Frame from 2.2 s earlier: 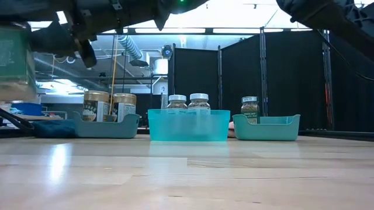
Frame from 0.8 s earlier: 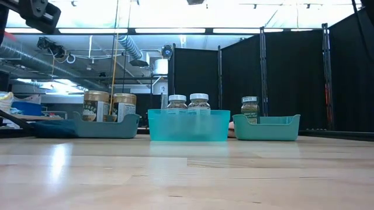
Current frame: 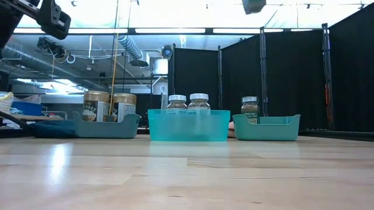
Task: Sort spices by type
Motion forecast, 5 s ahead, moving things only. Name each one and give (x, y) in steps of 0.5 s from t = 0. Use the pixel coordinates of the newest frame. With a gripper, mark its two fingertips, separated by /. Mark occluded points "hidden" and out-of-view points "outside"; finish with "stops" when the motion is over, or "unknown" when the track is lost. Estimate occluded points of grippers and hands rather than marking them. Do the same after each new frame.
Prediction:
green-labeled spice jar: (254, 0) (261, 35) (278, 61) (276, 76) (275, 90) (268, 94) (261, 97) (264, 101) (261, 101) (264, 96) (268, 91)
robot's left gripper: outside outside outside (77, 3)/outside (77, 3)/outside (82, 12)/outside (84, 13)/outside (84, 14)/outside stops
robot's right gripper: outside (254, 15)/(253, 27) (272, 46)/(278, 54) (278, 69)/(288, 73) (266, 76)/(275, 78) (259, 85)/(268, 86) (250, 84)/(259, 85) (254, 90)/(263, 90) (251, 88)/(260, 89) (249, 85)/(257, 86) (256, 74)/(265, 77)

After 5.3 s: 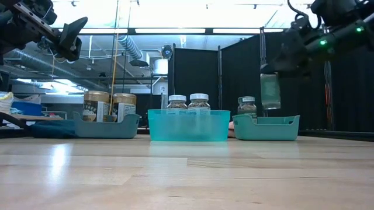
green-labeled spice jar: (270, 88) (272, 94) (274, 93) (275, 94) (275, 100) (276, 109) (274, 116) (272, 114) (271, 113) (266, 117) (263, 117)
robot's left gripper: (85, 19)/outside (86, 20)/outside (88, 22)/outside (91, 25)/outside (91, 25)/outside (91, 25)/outside (91, 26)/outside (91, 26)/outside (91, 28)/outside (92, 30)/outside (92, 30)/outside
robot's right gripper: (262, 72)/(267, 78) (265, 80)/(269, 85) (269, 80)/(277, 87) (269, 80)/(280, 86) (264, 85)/(276, 88) (267, 97)/(279, 100) (265, 105)/(278, 107) (262, 101)/(275, 103) (262, 102)/(275, 103) (259, 109)/(273, 111) (251, 109)/(265, 110)

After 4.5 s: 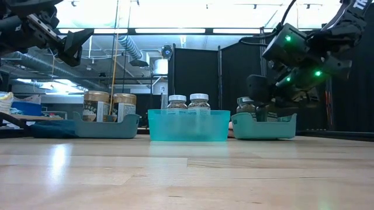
robot's right gripper: (259, 109)/(273, 111) (251, 109)/(265, 110) (251, 111)/(266, 111) (250, 106)/(269, 108) (255, 93)/(272, 95) (260, 67)/(273, 71) (284, 89)/(285, 89) (274, 100)/(275, 100) (266, 91)/(267, 91) (259, 79)/(259, 79) (262, 99)/(262, 99)

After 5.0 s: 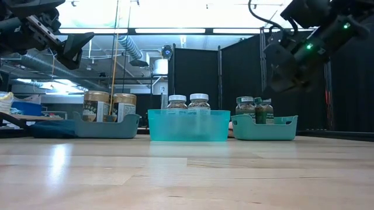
robot's left gripper: (92, 34)/(63, 0) (92, 34)/(63, 1) (92, 34)/(63, 2) (92, 34)/(63, 2) (92, 34)/(63, 2) (93, 34)/(63, 3) (93, 35)/(63, 4) (93, 35)/(63, 5) (93, 35)/(63, 5) (93, 38)/(63, 8) (93, 37)/(63, 8)
robot's right gripper: (262, 99)/(262, 99) (271, 109)/(271, 109) (262, 104)/(262, 104) (276, 115)/(276, 115) (270, 111)/(270, 111) (263, 107)/(263, 107) (268, 121)/(268, 121) (260, 130)/(260, 130) (249, 117)/(249, 117) (255, 96)/(255, 96) (246, 117)/(246, 117)

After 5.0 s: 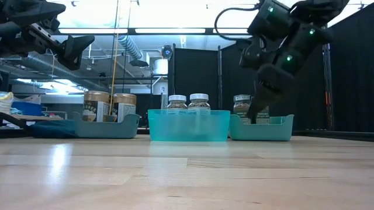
robot's left gripper: (93, 37)/(63, 8) (93, 37)/(63, 8) (93, 37)/(63, 8) (92, 36)/(63, 4) (88, 8)/outside outside outside outside outside (70, 17)/outside (99, 55)/(81, 39)
robot's right gripper: (246, 117)/(246, 117) (243, 117)/(243, 117) (244, 116)/(244, 116) (226, 62)/(226, 62) outside outside outside outside (306, 3)/(305, 5) (303, 18)/(302, 19) (296, 40)/(295, 41)

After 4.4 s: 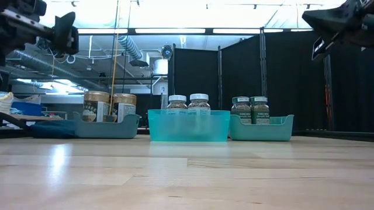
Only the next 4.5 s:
robot's left gripper: (74, 13)/outside (100, 57)/(83, 40) (97, 53)/(75, 35) (97, 48)/(75, 29) stops
robot's right gripper: (304, 13)/(303, 15) (297, 34)/(296, 35) (296, 51)/(295, 52) (304, 47)/(303, 48) stops

